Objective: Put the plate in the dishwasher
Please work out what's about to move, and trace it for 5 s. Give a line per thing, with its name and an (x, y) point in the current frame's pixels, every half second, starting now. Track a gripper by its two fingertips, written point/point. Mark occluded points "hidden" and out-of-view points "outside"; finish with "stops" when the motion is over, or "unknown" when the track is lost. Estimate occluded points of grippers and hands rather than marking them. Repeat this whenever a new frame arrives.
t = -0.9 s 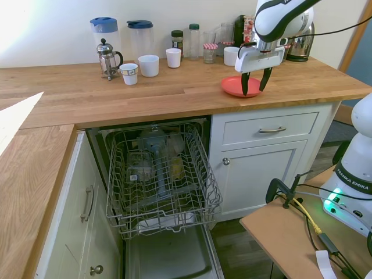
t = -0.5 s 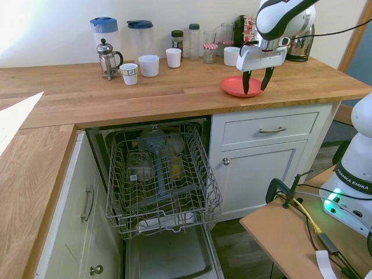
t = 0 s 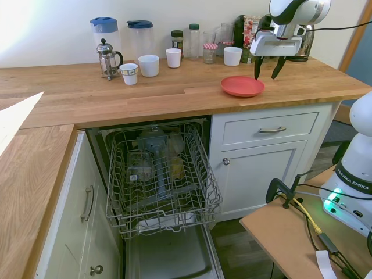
red plate: (242, 87) (242, 87) (242, 87) (242, 87) (241, 87) (236, 79) (221, 64) (199, 84) (177, 104) (160, 131) (149, 162)
white gripper with black fingers: (256, 80)/(273, 79) (255, 86)/(270, 88) (255, 87)/(268, 88) (256, 88)/(266, 88) (257, 89)/(262, 88) (253, 78)/(255, 78) (237, 58)/(239, 58) (211, 71)/(211, 70) (184, 83)/(184, 83) (164, 107)/(163, 107) (152, 141)/(152, 139)

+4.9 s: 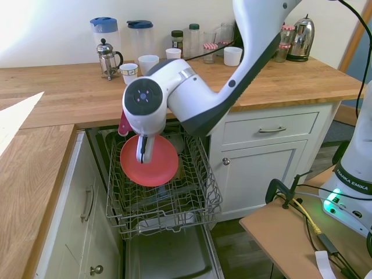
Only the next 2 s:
red plate: (149, 160) (149, 175) (148, 183) (152, 193) (154, 197)
white gripper with black fingers: (151, 138)/(151, 137) (160, 159)/(160, 158) (159, 168)/(159, 166) (159, 185)/(159, 177) (150, 195)/(150, 181)

